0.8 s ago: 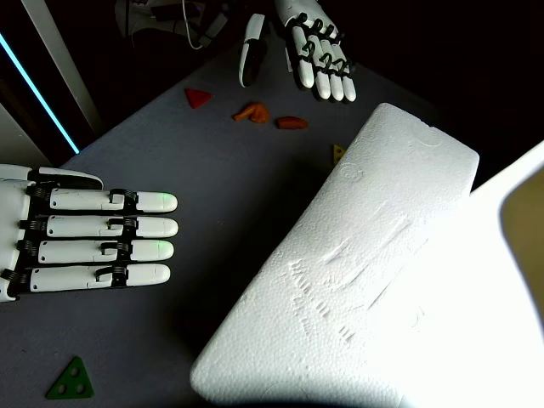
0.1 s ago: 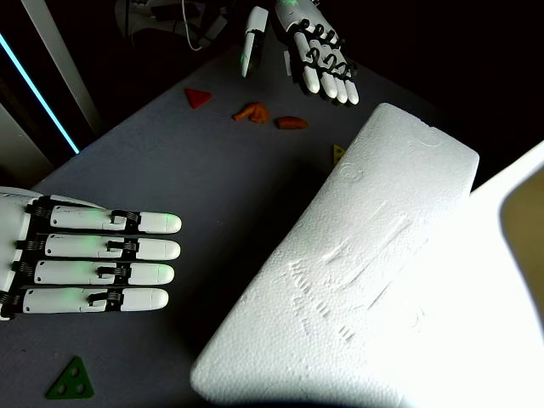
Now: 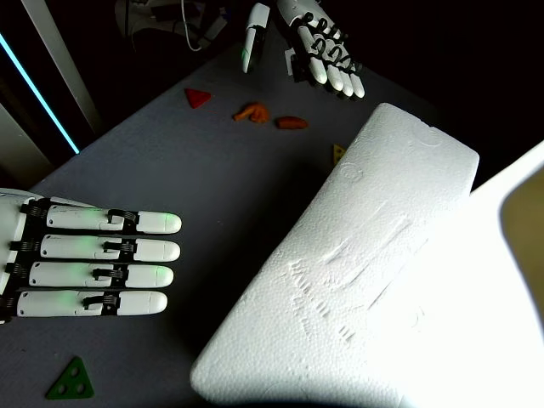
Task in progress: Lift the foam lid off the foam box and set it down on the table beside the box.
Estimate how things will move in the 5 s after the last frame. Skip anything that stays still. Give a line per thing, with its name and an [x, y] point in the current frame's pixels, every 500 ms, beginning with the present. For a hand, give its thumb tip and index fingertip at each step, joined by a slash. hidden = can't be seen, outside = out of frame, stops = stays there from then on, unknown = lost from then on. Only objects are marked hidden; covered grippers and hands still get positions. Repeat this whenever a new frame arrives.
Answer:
white foam lid: [353, 276] [353, 276] [353, 276] [353, 276] [353, 276] [353, 276] [353, 276] [353, 276] [355, 276] [361, 270] [360, 250]
left robot hand: [102, 212]/[180, 224] [110, 236]/[170, 276] [146, 272]/[208, 335] [171, 317]/[227, 396] [185, 343]/[235, 406] [199, 357]/[246, 406] [212, 344]/[260, 406] [217, 340]/[262, 406] [218, 341]/[260, 406] [216, 331]/[259, 406] [198, 303]/[251, 401]
right robot hand: [246, 72]/[324, 82] [292, 85]/[375, 72] [322, 91]/[428, 78] [342, 106]/[448, 91] [345, 119]/[447, 108] [344, 131]/[446, 125] [346, 139]/[447, 133] [345, 142]/[448, 137] [347, 140]/[448, 136] [354, 130]/[454, 124] [354, 108]/[462, 93]

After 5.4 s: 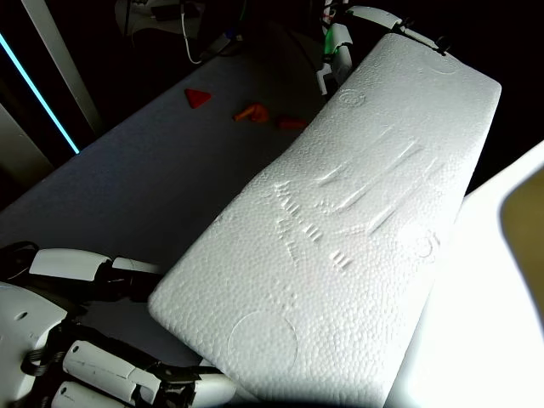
white foam lid: [343, 227] [304, 201] [271, 179] [250, 168] [234, 169] [220, 175] [213, 189] [206, 203] [206, 212] [212, 222] [215, 226]
left robot hand: [168, 275]/[235, 388] [123, 239]/[186, 336] [86, 206]/[148, 287] [70, 197]/[124, 265] [64, 197]/[111, 257] [55, 204]/[105, 259] [62, 213]/[115, 268] [64, 227]/[115, 288] [64, 230]/[114, 296] [61, 233]/[111, 300] [61, 218]/[117, 269]
right robot hand: [345, 87]/[461, 65] [325, 60]/[435, 37] [309, 41]/[416, 19] [294, 37]/[397, 17] [276, 41]/[372, 27] [261, 55]/[350, 51] [252, 75]/[334, 86] [243, 84]/[325, 105] [238, 85]/[322, 108] [243, 81]/[326, 104] [250, 71]/[334, 86]

